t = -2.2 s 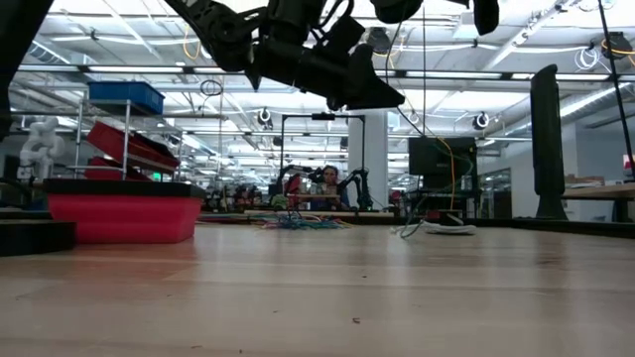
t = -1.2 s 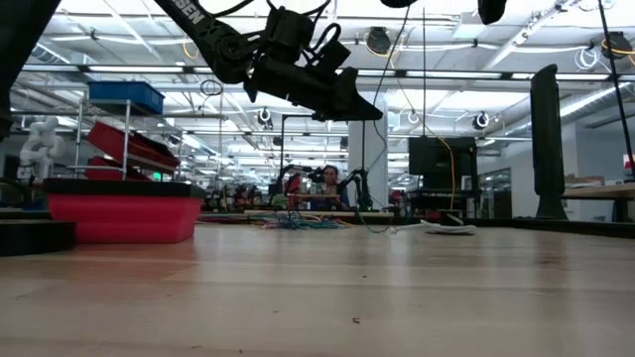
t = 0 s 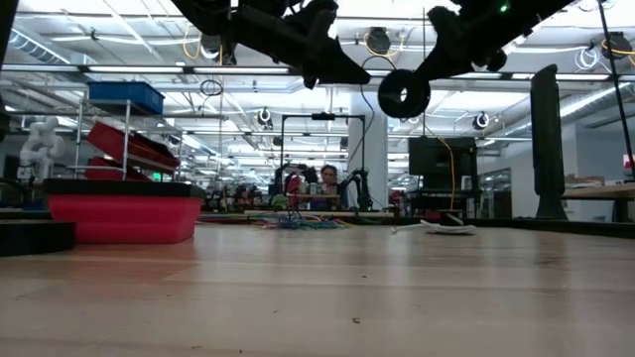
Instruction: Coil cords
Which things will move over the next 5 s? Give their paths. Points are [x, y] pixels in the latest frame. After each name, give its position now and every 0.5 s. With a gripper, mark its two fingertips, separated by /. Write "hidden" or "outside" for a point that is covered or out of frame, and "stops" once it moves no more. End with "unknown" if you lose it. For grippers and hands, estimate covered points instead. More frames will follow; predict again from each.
black spool: [404, 94] [400, 93] [404, 85] [408, 87] [414, 98] [407, 102] [394, 96] [382, 88] [374, 83] [374, 72] [382, 68]
green cord: [374, 116] [369, 117] [363, 116] [363, 116] [371, 117] [375, 119] [382, 119] [388, 124] [385, 128] [374, 122] [384, 118]
robot's left gripper: [368, 80]/[368, 80] [373, 78]/[373, 77] [362, 93]/[362, 92] [355, 100]/[355, 100] [361, 94]/[361, 94] [374, 74]/[374, 73] [379, 78]/[379, 77] [393, 95]/[393, 95] [393, 115]/[393, 115] [375, 132]/[378, 132] [365, 139]/[368, 139]
robot's right gripper: [415, 79]/[415, 79] [406, 78]/[406, 78] [408, 67]/[408, 67] [420, 72]/[420, 72] [426, 76]/[426, 76] [422, 89]/[422, 89] [400, 84]/[400, 84] [393, 76]/[393, 76] [390, 72]/[390, 72] [385, 64]/[385, 64] [394, 46]/[394, 46]

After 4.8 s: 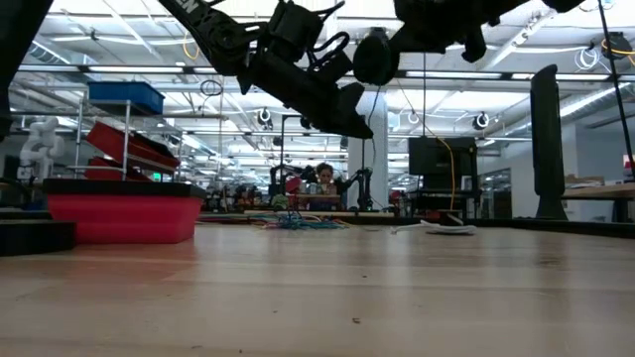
black spool: [376, 60] [388, 77] [393, 70] [394, 63] [393, 59] [393, 56] [400, 75] [413, 103] [421, 126] [420, 131] [413, 127]
green cord: [371, 114] [399, 122] [402, 121] [400, 117] [399, 114] [399, 111] [395, 118] [394, 129] [402, 135] [405, 138] [404, 132]
robot's left gripper: [368, 136]/[372, 136] [366, 141]/[367, 141] [374, 143]/[374, 142] [400, 159]/[404, 158] [404, 155]/[411, 153] [404, 159]/[407, 159] [386, 167]/[386, 167] [381, 147]/[381, 147] [390, 133]/[390, 133] [395, 123]/[395, 123] [404, 113]/[404, 113]
robot's right gripper: [389, 49]/[389, 49] [400, 60]/[400, 60] [405, 60]/[405, 60] [407, 46]/[407, 46] [406, 44]/[406, 44] [406, 43]/[406, 43] [412, 58]/[412, 58] [424, 88]/[424, 88] [427, 105]/[427, 105] [429, 117]/[429, 117] [424, 108]/[424, 108]

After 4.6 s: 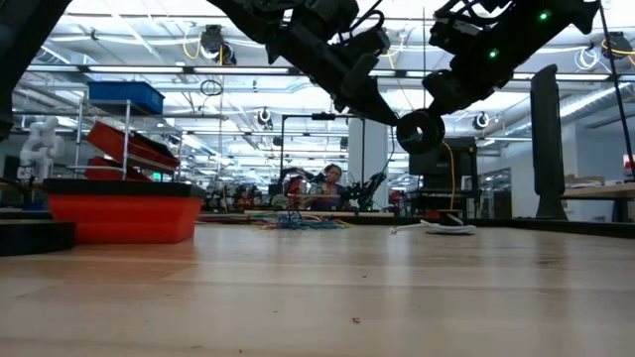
black spool: [420, 132] [412, 126] [397, 117] [391, 102] [398, 66] [408, 28] [408, 17] [407, 11] [406, 10] [399, 11] [397, 12]
green cord: [406, 138] [404, 131] [396, 119] [393, 105] [396, 81] [406, 42] [408, 26] [411, 17] [412, 19] [408, 21] [407, 21]
robot's left gripper: [396, 122]/[396, 122] [406, 109]/[406, 109] [413, 103]/[413, 103] [414, 102]/[416, 101] [414, 100]/[418, 100] [431, 76]/[435, 75] [448, 45]/[454, 41] [426, 31]/[431, 26] [428, 27]/[432, 21] [427, 44]/[431, 37] [425, 50]/[429, 45]
robot's right gripper: [429, 116]/[429, 116] [422, 110]/[422, 110] [409, 113]/[409, 113] [406, 102]/[406, 102] [415, 65]/[415, 65] [427, 28]/[427, 28] [428, 19]/[428, 19] [426, 15]/[426, 15] [426, 11]/[426, 11] [418, 11]/[418, 11] [417, 12]/[417, 12]

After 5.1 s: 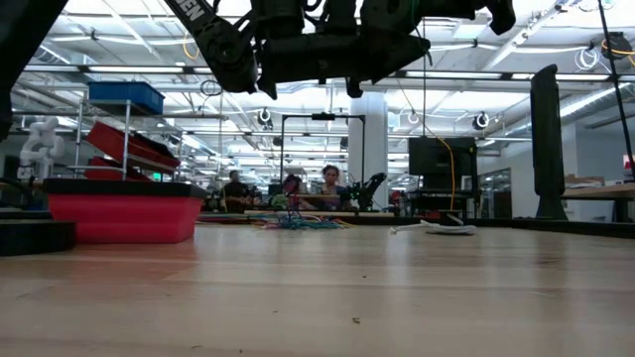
black spool: [397, 12] [393, 15] [396, 34] [406, 66] [420, 111] [422, 137] [417, 159] [413, 171] [408, 164] stops
green cord: [407, 22] [405, 27] [403, 50] [405, 83] [411, 124] [411, 147] [405, 170] [400, 182] stops
robot's left gripper: [425, 50]/[429, 45] [427, 45]/[427, 45] [414, 85]/[415, 85] [404, 117]/[404, 117] [399, 135]/[399, 135] [393, 147]/[394, 147] [377, 175]/[378, 175] [367, 196]/[368, 196] [364, 225]/[365, 226] [360, 228]/[360, 229] [354, 231]/[354, 232]
robot's right gripper: [417, 12]/[417, 12] [411, 14]/[411, 14] [410, 18]/[410, 18] [426, 64]/[426, 64] [438, 109]/[438, 109] [443, 143]/[443, 143] [437, 162]/[437, 162] [435, 175]/[435, 175] [429, 165]/[429, 165] stops

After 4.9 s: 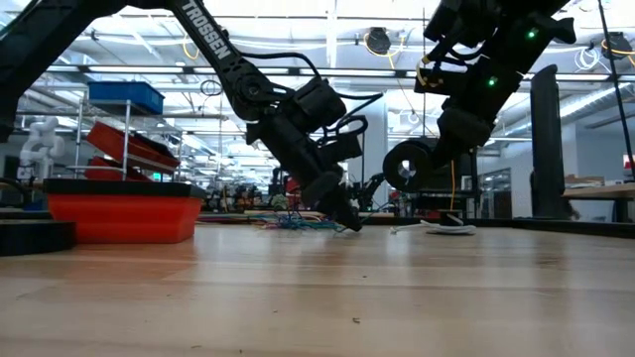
black spool: [409, 166] [412, 167] [417, 170] [404, 161] [405, 160] [400, 160] [395, 159] [390, 158] [387, 159] [387, 192] [382, 209]
green cord: [396, 180] [399, 179] [406, 172] [399, 157] [399, 157] [395, 157] [392, 157] [388, 158] [386, 161] [383, 197] [379, 207]
robot's left gripper: [357, 230]/[357, 230] [350, 229]/[350, 230] [365, 171]/[365, 171] [386, 149]/[386, 149] [387, 148]/[387, 148] [385, 147]/[385, 147] [385, 150]/[385, 150] [386, 136]/[387, 141] [383, 135]/[384, 142] [375, 137]/[376, 146] [357, 156]/[356, 165]
robot's right gripper: [431, 168]/[431, 168] [436, 171]/[436, 171] [439, 171]/[439, 171] [424, 165]/[424, 165] [423, 163]/[423, 163] [419, 167]/[419, 167] [418, 171]/[418, 171] [411, 168]/[411, 168] [411, 169]/[411, 169] [411, 193]/[411, 193] [403, 227]/[403, 227]

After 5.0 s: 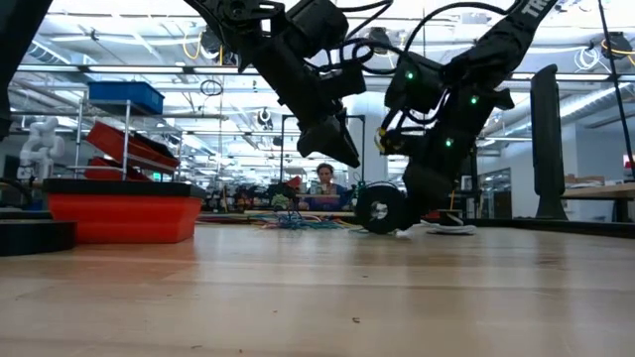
black spool: [382, 209] [368, 209] stops
green cord: [379, 207] [367, 207] stops
robot's left gripper: [357, 156]/[356, 165] [355, 159]/[355, 167] [346, 162]/[346, 171] [337, 119]/[338, 125] [296, 62]/[296, 64] [225, 18]/[225, 14] [182, 34]/[181, 27] [179, 57]/[178, 51] [182, 81]/[180, 76] [180, 102]/[181, 99] [179, 105]/[181, 102]
robot's right gripper: [403, 227]/[403, 227] [396, 209]/[396, 208] [386, 199]/[388, 197] [391, 175]/[396, 168] [432, 91]/[434, 91] outside/[490, 2] outside [518, 16]/[509, 29] [512, 80]/[504, 86] [527, 107]/[511, 111] [525, 100]/[510, 107]

